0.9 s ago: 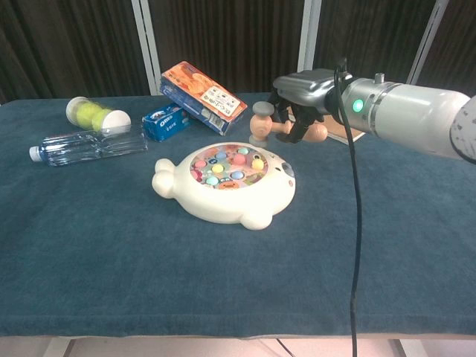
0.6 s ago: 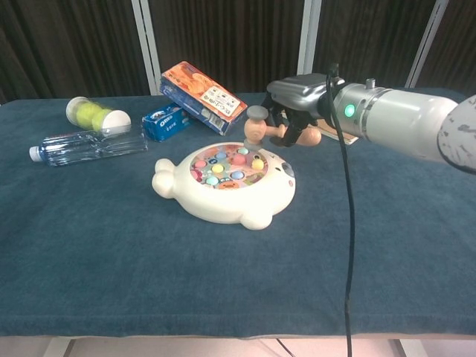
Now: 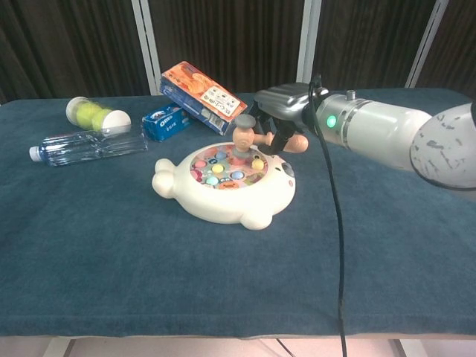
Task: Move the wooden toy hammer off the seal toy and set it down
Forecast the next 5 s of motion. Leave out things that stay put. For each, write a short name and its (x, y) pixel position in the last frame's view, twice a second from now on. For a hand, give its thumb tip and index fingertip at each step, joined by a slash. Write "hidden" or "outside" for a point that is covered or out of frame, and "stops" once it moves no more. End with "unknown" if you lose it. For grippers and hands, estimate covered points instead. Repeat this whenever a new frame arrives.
wooden toy hammer: (266, 139) (265, 145) (281, 139) (282, 150) (302, 137) (380, 158) (395, 180) (396, 183) stops
five-fingered robot hand: (259, 147)/(266, 135) (257, 153)/(266, 141) (275, 147)/(283, 135) (277, 158)/(283, 145) (297, 145)/(304, 132) (374, 165)/(382, 152) (390, 188)/(395, 176) (390, 190)/(395, 178) (390, 193)/(395, 181) stops

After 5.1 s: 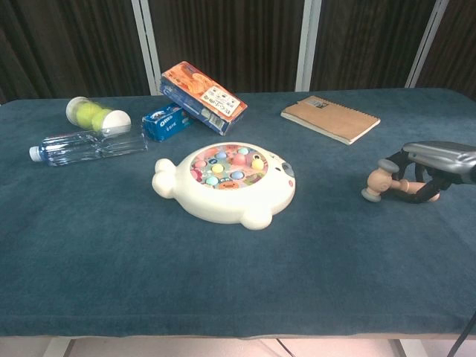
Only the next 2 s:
five-fingered robot hand: (393, 193)/(398, 181) (398, 196)/(399, 178) (402, 194)/(398, 177) (408, 195)/(403, 178) (432, 192)/(410, 155)

